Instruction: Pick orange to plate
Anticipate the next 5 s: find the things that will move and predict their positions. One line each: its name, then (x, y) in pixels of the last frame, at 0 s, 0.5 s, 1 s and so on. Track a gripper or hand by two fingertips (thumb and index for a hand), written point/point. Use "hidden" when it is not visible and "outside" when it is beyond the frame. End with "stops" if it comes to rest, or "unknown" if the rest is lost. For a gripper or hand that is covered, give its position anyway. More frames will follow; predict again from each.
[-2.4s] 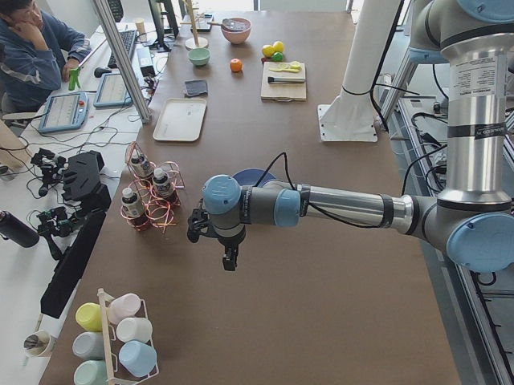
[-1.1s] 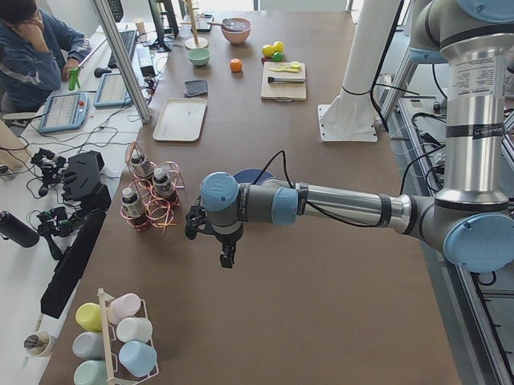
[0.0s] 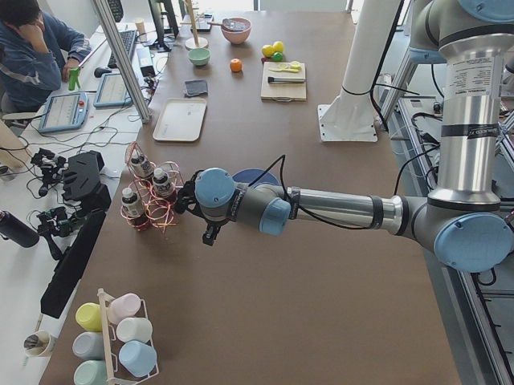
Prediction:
blue plate: (254, 188) (254, 188) (254, 188) (254, 188) (254, 188) (254, 188) (253, 187) (252, 183) (236, 140) (236, 123) (237, 117)
human hand on the left: (22, 29)/(10, 26) (23, 28)/(11, 26) (23, 28)/(12, 26) (24, 27)/(13, 26) (24, 27)/(14, 26) (24, 27)/(14, 26) (24, 27)/(14, 26) (26, 27)/(15, 26) (28, 28)/(18, 26) stops
robot's left gripper: (212, 235)/(224, 209) (216, 238)/(224, 212) (234, 239)/(239, 217) (240, 227)/(244, 206) (242, 221)/(246, 204) (243, 220)/(246, 206) (244, 214)/(245, 210) (243, 202)/(243, 201) (234, 165)/(234, 164) (236, 139)/(236, 139) (241, 128)/(241, 128)
robot's right gripper: outside outside (253, 4)/outside stops

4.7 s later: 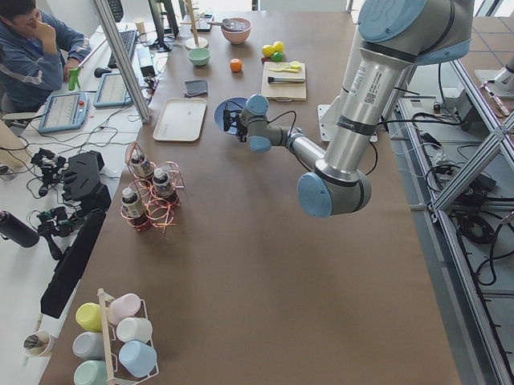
orange fruit: (236, 65) (236, 65) (236, 65) (236, 65) (236, 65) (236, 65) (236, 65) (236, 65) (236, 65) (236, 73) (236, 84)
human hand on the left: (34, 30)/(23, 26) (28, 29)/(16, 26) (24, 28)/(11, 26) stops
human hand on the right: (64, 74)/(66, 81) (64, 74)/(66, 81) (64, 74)/(66, 81) (64, 74)/(66, 81) (64, 74)/(66, 81) (87, 47)/(91, 49) (106, 29)/(113, 27) (111, 31)/(121, 30) (76, 50)/(84, 52) (60, 68)/(66, 74) (61, 72)/(65, 78)
robot's left gripper: (239, 130)/(239, 130) (240, 130)/(240, 129) (240, 133)/(240, 132) (237, 133)/(238, 121) (219, 162)/(222, 143) (202, 211)/(211, 188) (205, 241)/(213, 215) (208, 244)/(216, 218) stops
robot's right gripper: (253, 8)/(252, 2) (253, 8)/(252, 2) (253, 8)/(252, 3) (245, 9)/(245, 3) (232, 25)/(234, 18) (231, 49)/(234, 41) (232, 60)/(234, 52) (233, 64)/(235, 56) (234, 68)/(236, 59) (234, 68)/(235, 61) (229, 80)/(232, 73)

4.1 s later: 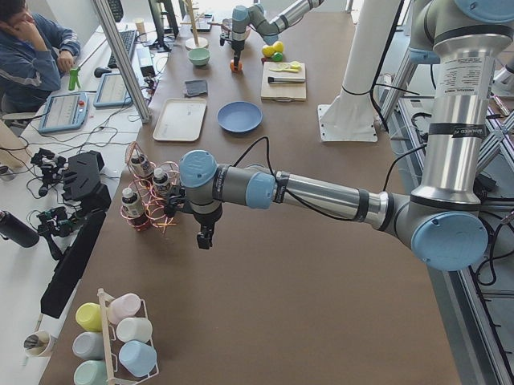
orange fruit: (236, 65) (236, 76) (236, 87) (237, 98) (240, 108) (242, 113) stops
human hand on the right: (59, 66)/(66, 71) (61, 69)/(66, 75) (62, 72)/(65, 79) (63, 75)/(65, 83) stops
robot's left gripper: (209, 245)/(216, 218) (209, 245)/(216, 218) (210, 246)/(217, 220) (211, 247)/(218, 221) (216, 250)/(222, 223) (216, 250)/(223, 224) (216, 251)/(223, 225) (219, 259)/(225, 232) (221, 265)/(225, 238) (226, 278)/(227, 249) (227, 281)/(228, 252)
robot's right gripper: (234, 68)/(236, 59) (233, 70)/(234, 62) (229, 86)/(233, 79) (231, 107)/(238, 100) (235, 117)/(242, 109) (236, 118)/(243, 108) (228, 109)/(235, 99) (221, 65)/(225, 54) (235, 22)/(234, 13) (249, 3)/outside (252, 2)/outside

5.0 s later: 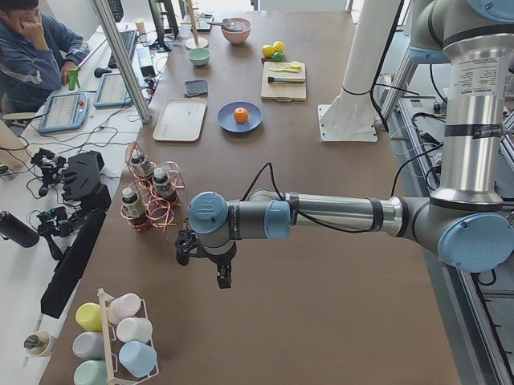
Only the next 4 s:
human hand on the left: (27, 26)/(18, 22) (28, 26)/(20, 21) (28, 26)/(21, 21) (29, 26)/(22, 20) (29, 26)/(22, 20) (28, 26)/(21, 20) (27, 26)/(19, 21) (30, 27)/(25, 20) (35, 28)/(36, 17)

